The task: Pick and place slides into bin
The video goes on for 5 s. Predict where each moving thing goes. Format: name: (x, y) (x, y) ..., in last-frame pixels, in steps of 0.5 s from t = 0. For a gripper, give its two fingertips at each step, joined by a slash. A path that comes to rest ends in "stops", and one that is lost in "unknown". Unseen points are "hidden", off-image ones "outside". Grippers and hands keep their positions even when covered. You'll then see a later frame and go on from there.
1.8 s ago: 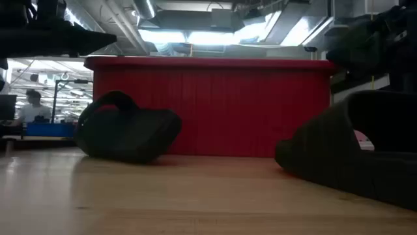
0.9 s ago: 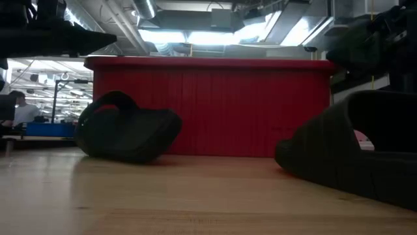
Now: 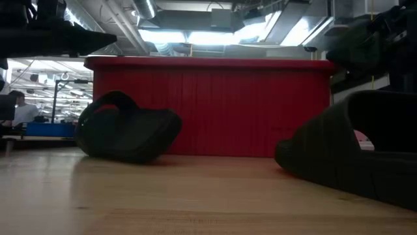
left gripper: (117, 37)/(115, 40) (117, 37)/(115, 40) (117, 37)/(115, 40) (117, 37)/(115, 40) (117, 37)/(115, 40) (117, 37)/(115, 40) (117, 37)/(115, 40) (117, 37)/(115, 40) (117, 37)/(115, 40) (117, 37)/(115, 40) (113, 26)/(111, 30)

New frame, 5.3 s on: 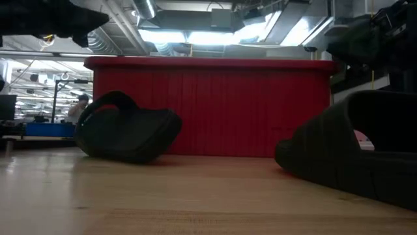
left gripper: (109, 16)/(108, 20) (118, 15)/(117, 19) (127, 14)/(126, 18) (138, 15)/(136, 19) (155, 22)/(152, 27) (152, 22)/(149, 27) outside outside outside outside outside
right gripper: (326, 47)/(328, 51) (328, 39)/(329, 43) (329, 31)/(331, 35) (329, 25)/(330, 29) (322, 29)/(324, 33) (325, 37)/(330, 41) (332, 28)/(338, 29) (358, 9)/(363, 10) (382, 9)/(388, 10) (387, 44)/(400, 44) (383, 95)/(402, 96)

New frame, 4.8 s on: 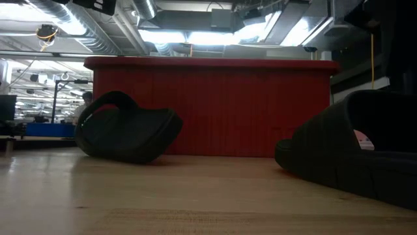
right gripper: (391, 86)/(405, 86) (370, 108)/(396, 110) (362, 106)/(386, 107) (360, 69)/(374, 67) outside outside outside (382, 44)/(399, 43) (381, 61)/(398, 64) (378, 67)/(397, 71) (367, 92)/(391, 97)

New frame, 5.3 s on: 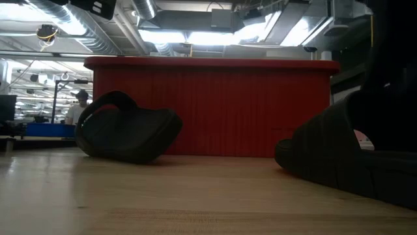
black slide sandal: (364, 150) (363, 150) (360, 149) (361, 137) (349, 92) (308, 27) (265, 6) (258, 2) (267, 4) (269, 13) (268, 28)
left gripper: outside outside outside outside outside outside outside outside (148, 1)/(145, 4) (150, 4)/(147, 7) (154, 10)/(151, 13)
right gripper: (361, 108)/(387, 112) (355, 118)/(377, 121) (350, 119)/(364, 121) (349, 107)/(360, 109) (341, 60)/(351, 61) (328, 3)/(336, 4) outside outside outside (262, 3)/(267, 3) (261, 18)/(267, 18)

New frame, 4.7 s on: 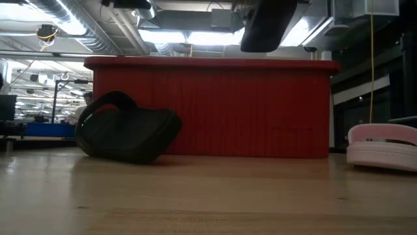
black slide sandal: (268, 17) (268, 38) hidden hidden hidden hidden hidden hidden hidden hidden hidden
left gripper: (151, 5)/(149, 9) (156, 14)/(153, 17) (155, 16)/(153, 20) stops
right gripper: (262, 3)/(267, 3) (261, 30)/(267, 30) (261, 68)/(268, 68) (265, 98)/(271, 98) (269, 115)/(275, 115) (271, 121)/(277, 121) (273, 129)/(280, 129) (274, 131)/(281, 131) stops

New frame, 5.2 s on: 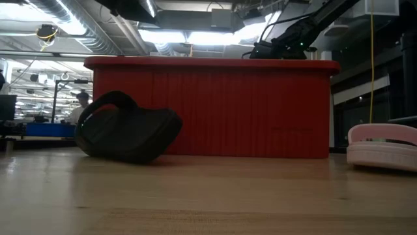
right gripper: (275, 133)/(283, 133) (274, 133)/(284, 133) (272, 133)/(287, 133) (271, 133)/(289, 133) (268, 119)/(284, 119) (263, 104)/(277, 104) (253, 86)/(266, 86) (249, 64)/(256, 64) (250, 42)/(256, 42) (251, 21)/(257, 23) (244, 17)/(251, 18)

